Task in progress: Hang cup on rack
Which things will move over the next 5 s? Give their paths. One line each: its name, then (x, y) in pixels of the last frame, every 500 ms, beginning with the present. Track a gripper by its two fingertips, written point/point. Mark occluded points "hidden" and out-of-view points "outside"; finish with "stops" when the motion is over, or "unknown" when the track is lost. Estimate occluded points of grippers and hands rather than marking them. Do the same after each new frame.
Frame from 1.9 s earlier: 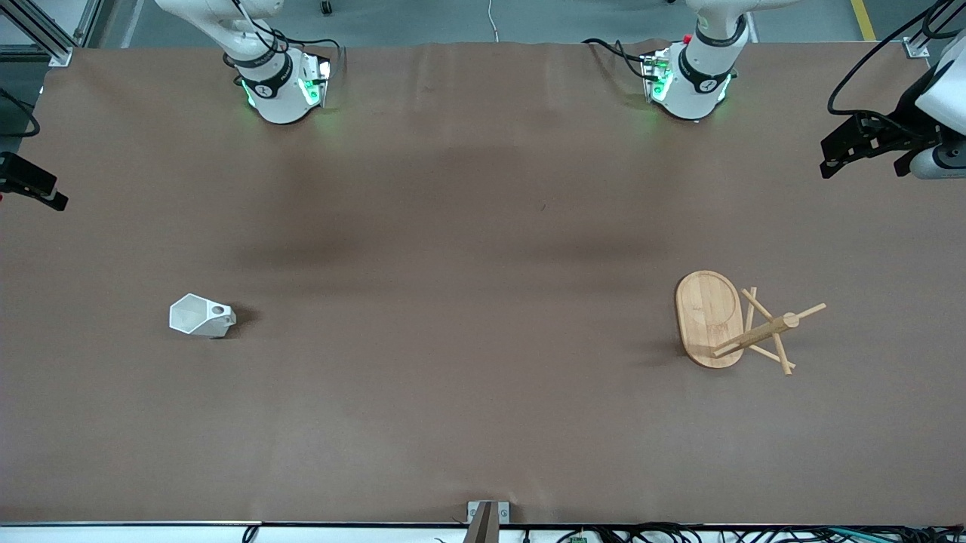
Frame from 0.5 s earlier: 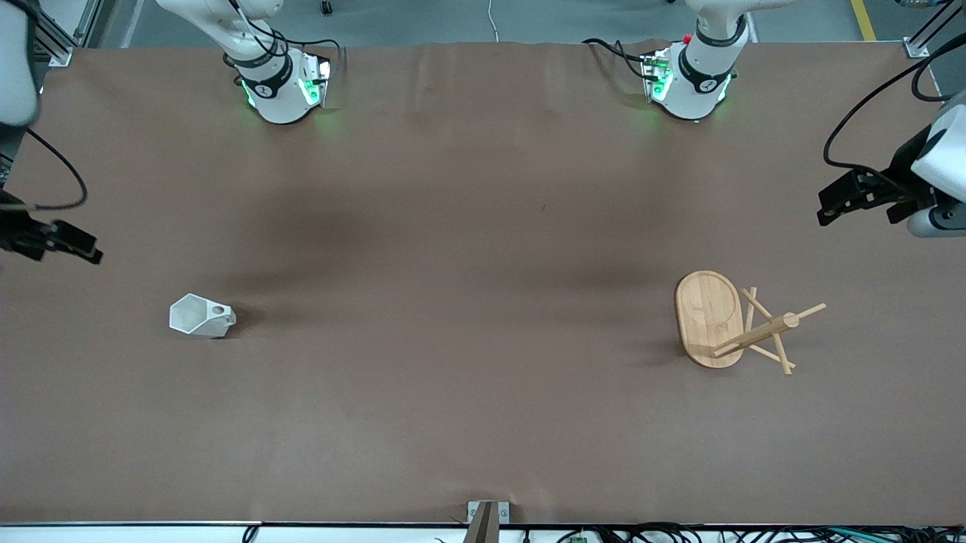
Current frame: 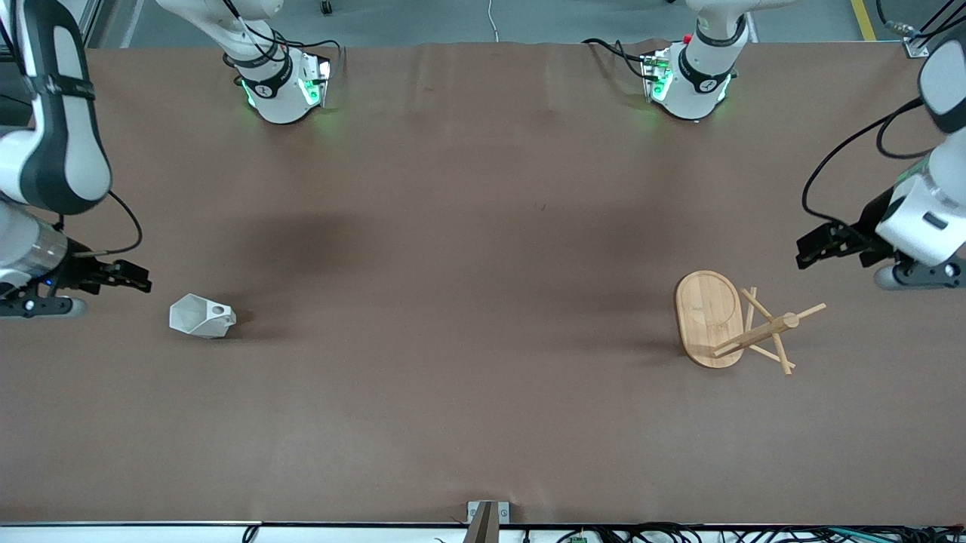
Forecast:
white faceted cup: (201, 315) (201, 315) (201, 315) (201, 316) (201, 318) (225, 322) (297, 308) (360, 265) (427, 236) (451, 226) (461, 223)
robot's left gripper: (801, 265)/(860, 263) (792, 279)/(848, 276) (760, 279)/(814, 275) (699, 279)/(752, 275) (623, 260)/(677, 266) (525, 229)/(573, 249) (517, 216)/(554, 251) (495, 221)/(527, 262) (465, 203)/(494, 247) (459, 195)/(483, 240) (461, 200)/(483, 242)
robot's right gripper: (99, 289)/(146, 287) (127, 304)/(171, 300) (142, 319)/(184, 313) (161, 325)/(186, 319) (171, 326)/(174, 325) (186, 328)/(188, 328) (268, 318)/(270, 317) (339, 274)/(340, 274) (404, 247)/(405, 246) (436, 238)/(437, 237) (447, 233)/(448, 232)

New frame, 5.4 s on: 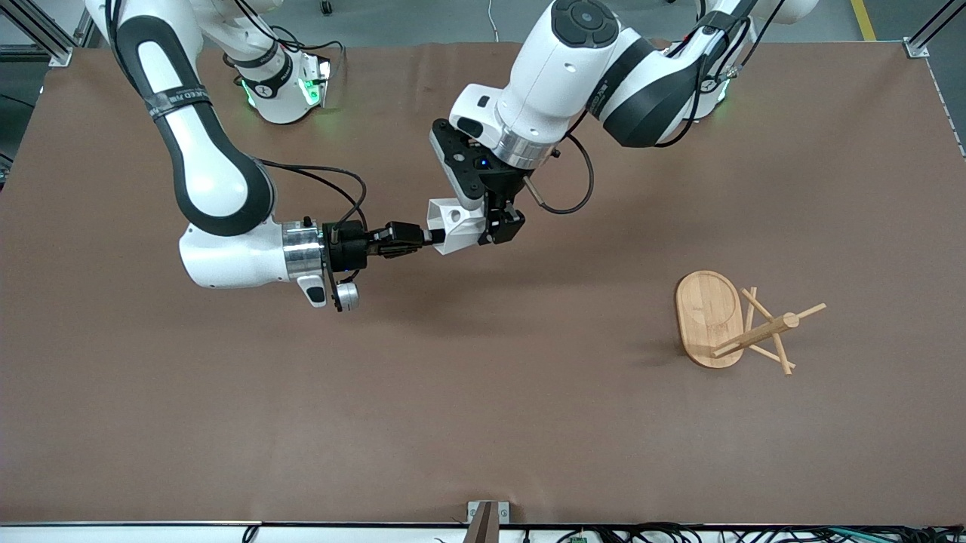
white faceted cup: (460, 225) (483, 232) (549, 253) (594, 259) (635, 266) (658, 281) (678, 297) (689, 308) (693, 312) (692, 305) (697, 299)
robot's left gripper: (463, 202)/(482, 240) (484, 209)/(511, 243) (534, 226)/(575, 247) (573, 240)/(617, 242) (611, 249)/(655, 246) (641, 262)/(686, 261) (656, 279)/(700, 280) (671, 293)/(715, 296) (674, 294)/(718, 298) (670, 288)/(713, 292) (680, 272)/(723, 280)
robot's right gripper: (447, 234)/(448, 233) (444, 237)/(449, 230) (363, 279)/(379, 267) (237, 309)/(260, 302) (95, 295)/(138, 290) outside/(45, 258) outside/(55, 236) outside/(62, 180) outside/(56, 163) outside/(45, 165) outside/(55, 190)

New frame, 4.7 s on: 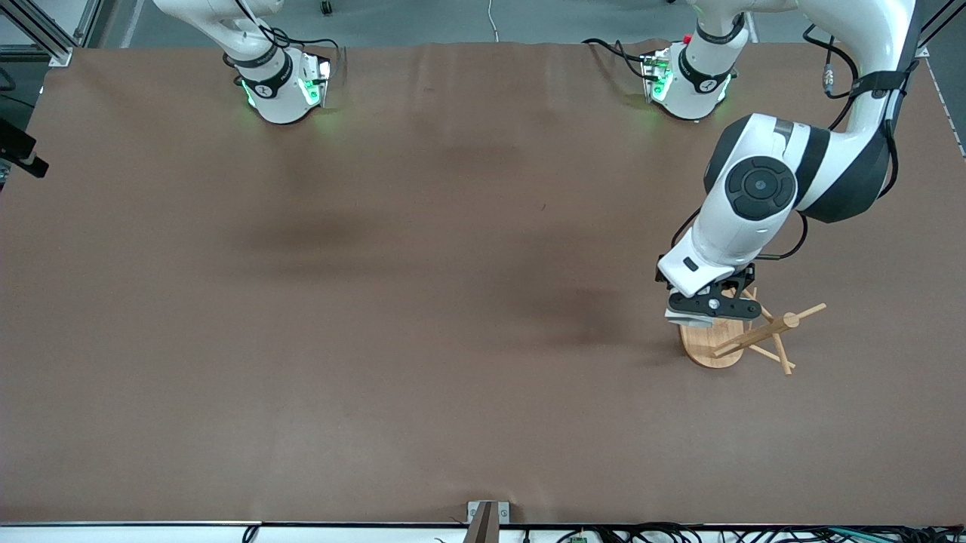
white faceted cup: (691, 303) (700, 297) (710, 296) (721, 300) (726, 306) (731, 314) (736, 328) stops
robot's left gripper: (671, 285)/(714, 289) (683, 269)/(726, 278) (696, 271)/(738, 283) (709, 274)/(751, 286) (712, 281)/(753, 293) (716, 284)/(758, 296) (713, 283)/(764, 298) (714, 288)/(766, 302) (758, 287)/(821, 296) (813, 259)/(886, 264) (847, 195)/(916, 196)
robot's right gripper: outside/(43, 172) outside/(64, 193) (19, 196)/(84, 195) stops

